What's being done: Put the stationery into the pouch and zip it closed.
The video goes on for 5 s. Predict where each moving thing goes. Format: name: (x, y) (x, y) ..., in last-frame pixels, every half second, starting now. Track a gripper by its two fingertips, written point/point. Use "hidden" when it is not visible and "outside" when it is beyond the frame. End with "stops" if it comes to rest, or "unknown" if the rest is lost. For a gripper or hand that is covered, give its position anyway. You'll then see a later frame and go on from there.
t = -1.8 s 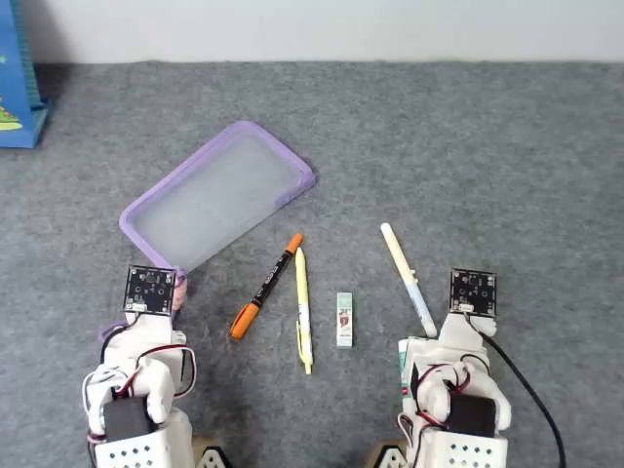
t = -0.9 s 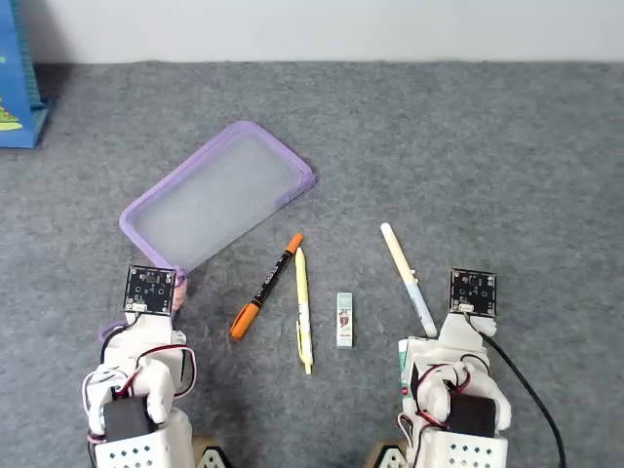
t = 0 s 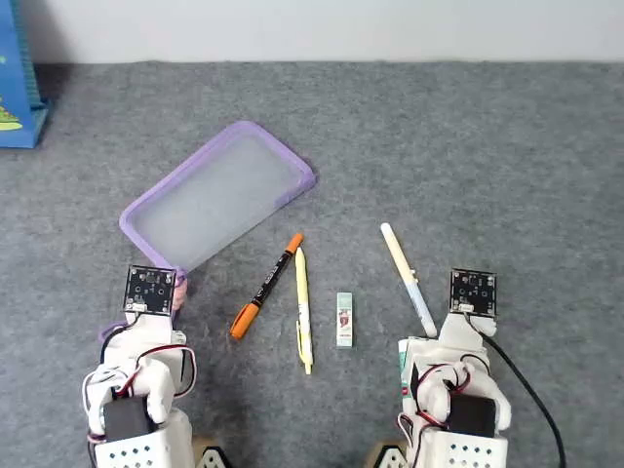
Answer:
purple mesh zipper pouch: (216, 196) (216, 196) (216, 196) (216, 196) (216, 196) (215, 196) (212, 200) (208, 209) stops
left gripper: (156, 337)/(166, 338) (135, 334)/(145, 334) (132, 326)/(144, 326) (138, 272)/(158, 277) (123, 227)/(147, 229) (117, 213)/(135, 212) (129, 221)/(142, 223) (146, 241)/(156, 246) (143, 241)/(153, 246) (103, 252)/(116, 254) (89, 284)/(103, 286)
right gripper: (451, 339)/(461, 340) (451, 339)/(461, 340) (448, 339)/(458, 339) (442, 338)/(451, 338) (439, 337)/(449, 337) (439, 337)/(449, 337) (439, 337)/(449, 337) (450, 340)/(460, 341) (440, 337)/(450, 337) (402, 329)/(412, 325) (360, 304)/(373, 297)

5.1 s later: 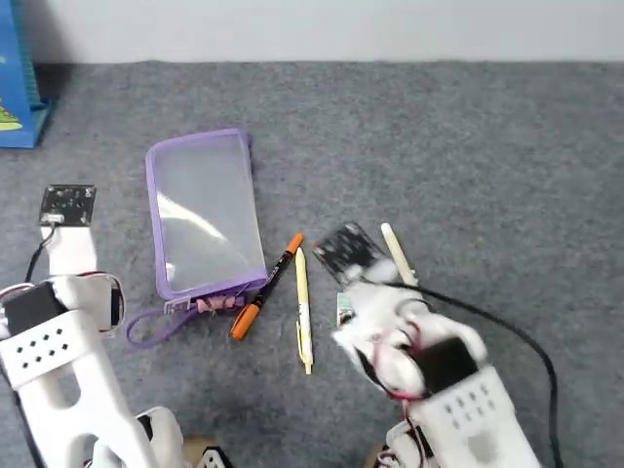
purple mesh zipper pouch: (206, 214) (206, 214) (206, 214) (204, 213) (202, 211) (202, 211) (204, 210) (209, 208) (213, 207) (228, 207) (234, 213)
orange and black marker: (266, 287) (266, 287) (266, 287) (267, 287) (274, 290) (274, 290) (280, 290) (289, 291) (298, 291) stops
left gripper: (92, 292)/(105, 292) (94, 297)/(107, 297) (76, 299)/(90, 298) (79, 303)/(93, 302) stops
right gripper: (351, 297)/(365, 290) (292, 285)/(315, 274) (234, 304)/(261, 290) (223, 305)/(249, 292) (258, 295)/(270, 291) (245, 297)/(255, 292) (251, 289)/(260, 284) (269, 276)/(277, 270) (287, 262)/(295, 256) (298, 248)/(305, 240) (304, 260)/(318, 250)

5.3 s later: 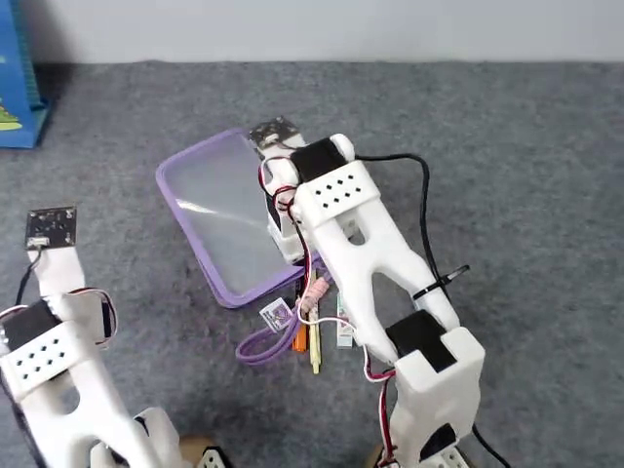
purple mesh zipper pouch: (236, 216) (235, 216) (235, 216) (235, 216) (236, 216) (256, 188) (259, 184) (256, 187) (256, 204) (258, 226) (263, 241)
left gripper: (83, 307)/(97, 306) (83, 307)/(97, 306) (83, 308)/(97, 307) (83, 308)/(97, 307) (83, 308)/(97, 307) (83, 308)/(97, 307) (73, 287)/(90, 287) (61, 262)/(82, 261) (85, 251)/(120, 255) (118, 243)/(170, 254) (135, 231)/(196, 246)
right gripper: (307, 271)/(327, 260) (300, 288)/(321, 278) (295, 299)/(317, 291) (290, 308)/(303, 303) (297, 304)/(306, 299) (327, 187)/(335, 182) (309, 154)/(316, 148) (278, 148)/(285, 143) (265, 177)/(271, 171) (256, 214)/(262, 207) (255, 235)/(261, 227)

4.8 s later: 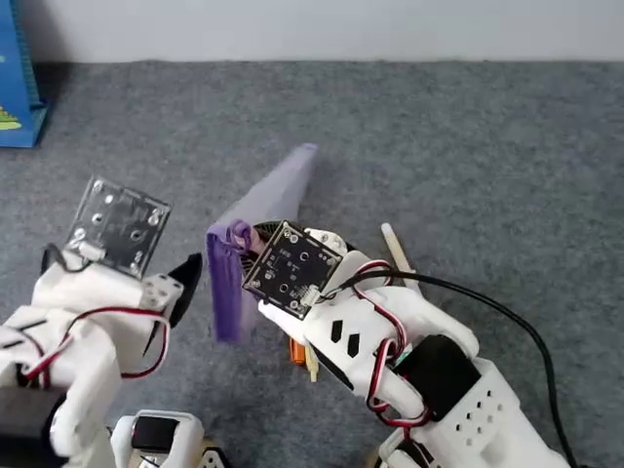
purple mesh zipper pouch: (258, 239) (271, 244) (282, 195) (281, 130) (285, 102) (303, 136) (255, 206) (254, 214) (294, 182) (320, 169) (269, 188)
left gripper: (138, 239)/(200, 254) (129, 220)/(191, 235) (85, 248)/(149, 251) (80, 274)/(145, 272) (84, 287)/(148, 284) (84, 287)/(147, 284) (84, 287)/(147, 284) (84, 283)/(147, 280) (79, 247)/(142, 244) (77, 225)/(140, 224) (81, 242)/(145, 243)
right gripper: (251, 237)/(256, 229) (261, 231)/(267, 223) (317, 145)/(324, 139) (314, 67)/(322, 61) (308, 26)/(316, 20) (310, 62)/(315, 55) (245, 161)/(248, 153) (252, 173)/(254, 166) (299, 128)/(303, 121) (317, 98)/(321, 90) (267, 151)/(270, 143)

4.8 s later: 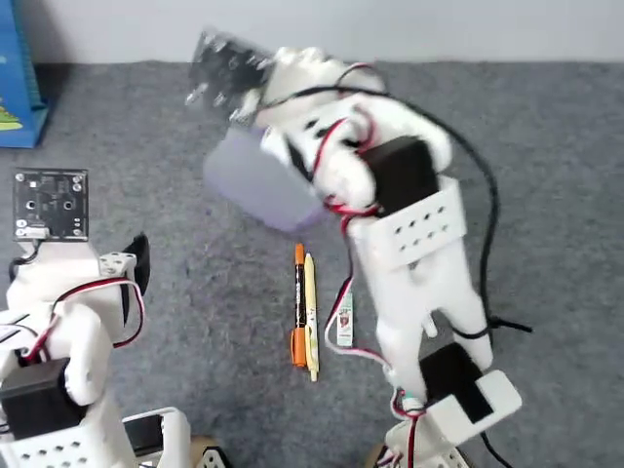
purple mesh zipper pouch: (275, 175) (259, 208) (276, 212) (244, 231) (264, 193) (284, 154) (247, 169) (225, 187) (214, 205) (212, 208) (242, 188)
left gripper: (80, 232)/(144, 232) (82, 257)/(147, 259) (97, 226)/(177, 228) (104, 203)/(184, 200) (70, 225)/(148, 212) (35, 248)/(112, 224) (38, 262)/(115, 235) (32, 277)/(108, 247) (21, 294)/(95, 258) (14, 304)/(87, 264) (40, 275)/(119, 251)
right gripper: (276, 124)/(280, 116) (253, 192)/(255, 184) (262, 186)/(265, 178) (249, 200)/(253, 192) (281, 144)/(286, 136) (314, 88)/(319, 80) (265, 109)/(269, 102) (227, 146)/(230, 139) (196, 194)/(198, 186) (196, 213)/(198, 205) (253, 164)/(256, 156)

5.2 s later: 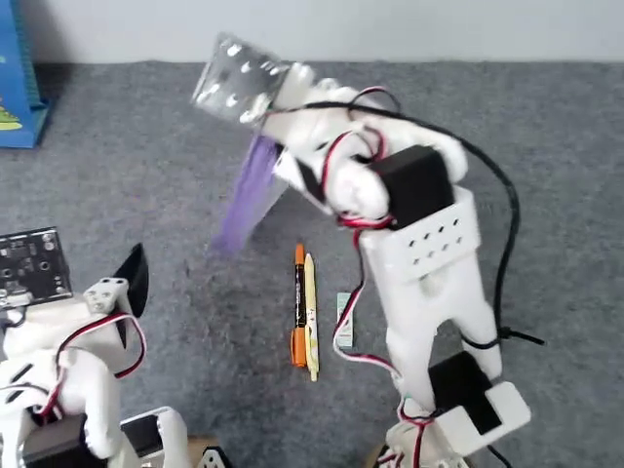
purple mesh zipper pouch: (258, 180) (289, 183) (284, 202) (279, 220) (277, 227) (263, 275) (252, 308) stops
left gripper: (58, 255)/(140, 243) (64, 238)/(141, 226) (69, 238)/(146, 227) (73, 238)/(151, 227) (93, 222)/(173, 213) (105, 208)/(186, 201) (96, 228)/(176, 227) (96, 260)/(178, 272) (104, 283)/(188, 309) (100, 292)/(188, 315) (102, 289)/(188, 311)
right gripper: (279, 137)/(283, 130) (285, 101)/(289, 94) (269, 143)/(273, 135) (254, 185)/(257, 177) (248, 202)/(251, 194) (223, 245)/(225, 237) (211, 290)/(213, 283) (218, 306)/(220, 298) (222, 312)/(224, 304) stops

